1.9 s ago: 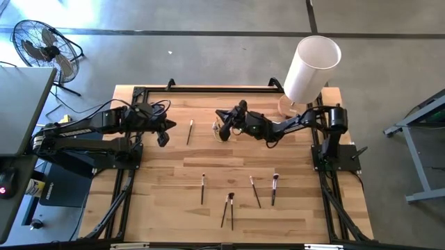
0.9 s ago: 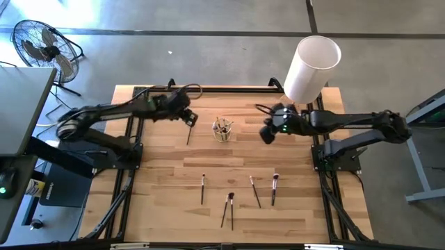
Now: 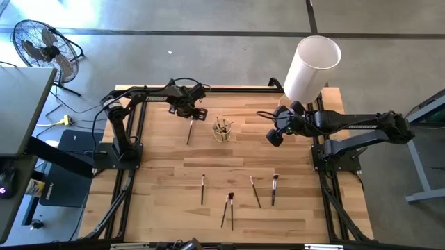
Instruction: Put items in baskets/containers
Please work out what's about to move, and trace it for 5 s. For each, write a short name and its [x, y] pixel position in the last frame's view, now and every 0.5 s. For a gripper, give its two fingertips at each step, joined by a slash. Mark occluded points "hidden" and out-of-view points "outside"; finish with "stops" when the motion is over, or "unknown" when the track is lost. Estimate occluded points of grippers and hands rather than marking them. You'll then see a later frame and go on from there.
thin black-handled makeup brush: [190, 132] [190, 132] [190, 132] [190, 132] [190, 132] [190, 132] [188, 129] [197, 119] [217, 109] [224, 115] [224, 122]
robot's left gripper: [189, 116]/[196, 118] [189, 118]/[196, 119] [189, 120]/[195, 121] [189, 116]/[196, 118] [190, 119]/[197, 120] [190, 121]/[193, 122] [193, 119]/[193, 119] [198, 104]/[198, 104] [226, 91]/[226, 91] [225, 103]/[225, 103] [227, 112]/[227, 112]

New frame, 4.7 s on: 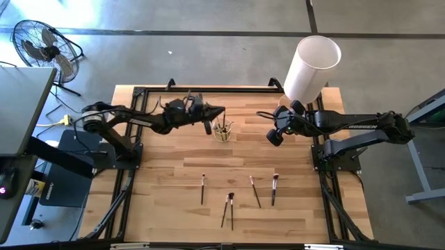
thick black-handled makeup brush: [275, 190] [275, 190] [275, 190] [275, 190] [275, 190] [274, 189] [274, 189] [273, 188] [262, 172] [244, 144] [227, 125]
robot's left gripper: [226, 109]/[226, 109] [227, 112]/[227, 113] [226, 110]/[227, 117] [205, 116]/[207, 121] [183, 145]/[183, 145] [176, 155]/[176, 155] [176, 155]/[176, 155] [176, 154]/[176, 155] [177, 154]/[177, 154] [182, 143]/[183, 144] [187, 138]/[192, 144]
robot's right gripper: [272, 120]/[273, 119] [273, 118]/[273, 118] [270, 117]/[271, 117] [265, 130]/[265, 130] [254, 152]/[254, 152] [273, 169]/[273, 169] [276, 174]/[278, 174] [273, 175]/[277, 174] [265, 166]/[265, 166] [244, 131]/[244, 131] [219, 112]/[219, 112]

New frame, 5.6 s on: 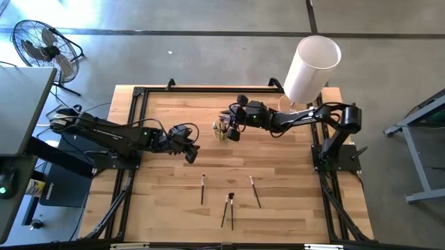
small dark-tipped makeup brush: [202, 189] [202, 189] [202, 189] [202, 189] [202, 189] [203, 189] [209, 172] [216, 151] [224, 129] [225, 125] [224, 125]
robot's left gripper: [195, 142]/[200, 147] [198, 146]/[203, 150] [198, 160]/[205, 163] [199, 171]/[206, 173] [200, 172]/[207, 174] [203, 173]/[203, 173] [214, 162]/[214, 162] [220, 109]/[220, 109] [238, 107]/[238, 107] [232, 103]/[232, 103] [225, 109]/[225, 109]
robot's right gripper: [219, 117]/[220, 114] [242, 125]/[246, 118] [270, 142]/[273, 138] [278, 158]/[281, 154] [278, 160]/[280, 155] [278, 158]/[281, 154] [280, 157]/[282, 153] [279, 156]/[282, 152] [279, 156]/[282, 152] [278, 152]/[281, 148] [274, 145]/[277, 142]

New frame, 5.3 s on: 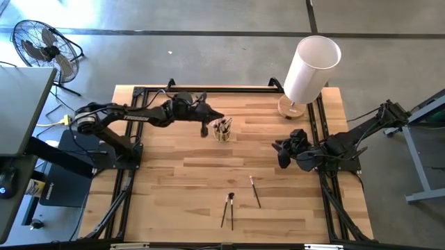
slim brown-tipped makeup brush: [255, 192] [255, 192] [255, 192] [255, 192] [255, 192] [255, 192] [255, 192] [255, 192] [255, 192] [254, 181] [249, 141]
robot's left gripper: [224, 115]/[224, 115] [225, 116]/[225, 121] [232, 115]/[234, 124] [218, 153]/[220, 157] [195, 170]/[195, 170] [185, 164]/[185, 164] [184, 167]/[184, 167] [183, 170]/[183, 170] [182, 170]/[182, 170] [185, 168]/[185, 168] [187, 164]/[187, 164]
robot's right gripper: [273, 145]/[276, 142] [272, 147]/[275, 144] [272, 148]/[275, 144] [271, 149]/[274, 145] [249, 151]/[249, 151] [250, 162]/[251, 162] [250, 172]/[254, 169] [249, 176]/[253, 173] [249, 179]/[252, 177] [246, 170]/[246, 170] [254, 142]/[254, 142]

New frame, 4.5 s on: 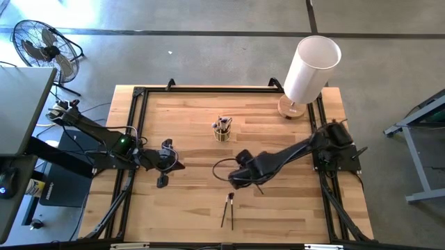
slim brown-tipped makeup brush: [254, 181] [249, 141] [232, 122] [223, 125] stops
robot's left gripper: [185, 168]/[185, 168] [187, 164]/[187, 164] [195, 151]/[195, 151] [201, 157]/[201, 157] [200, 151]/[203, 156] [211, 145]/[217, 152] [229, 170]/[237, 174] [226, 189]/[234, 193] stops
robot's right gripper: [246, 170]/[246, 170] [254, 142]/[254, 142] [234, 106]/[234, 106] [224, 119]/[224, 118] [238, 122]/[239, 116] [281, 138]/[282, 136] [294, 157]/[294, 157] [292, 160]/[292, 160] stops

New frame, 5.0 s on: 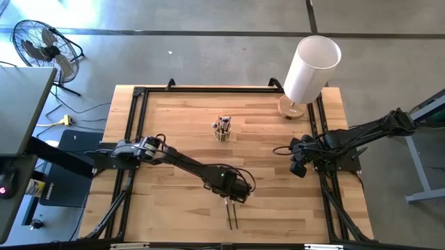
slim black-handled makeup brush: [228, 213] [228, 213] [228, 213] [228, 213] [223, 212] [203, 200] [198, 174] [192, 155] [185, 142] [177, 134] [171, 128]
fluffy angled makeup brush: [234, 210] [234, 210] [234, 210] [234, 210] [234, 209] [233, 198] [235, 168] [227, 123] [225, 116] [224, 121] [224, 126]
robot's left gripper: [225, 191]/[233, 194] [226, 188]/[235, 190] [228, 194]/[236, 196] [228, 196]/[237, 196] [229, 195]/[235, 195] [236, 187]/[236, 187] [246, 160]/[246, 160] [231, 110]/[231, 110] [230, 107]/[230, 107] [227, 115]/[227, 116] [225, 114]/[226, 122]
robot's right gripper: [291, 160]/[291, 160] [290, 161]/[290, 160] [289, 161]/[290, 160] [290, 161]/[290, 161] [290, 161]/[290, 161] [289, 161]/[290, 161] [289, 161]/[289, 160] [276, 154]/[276, 154] [272, 142]/[272, 142] [272, 141]/[272, 141] [273, 137]/[273, 137]

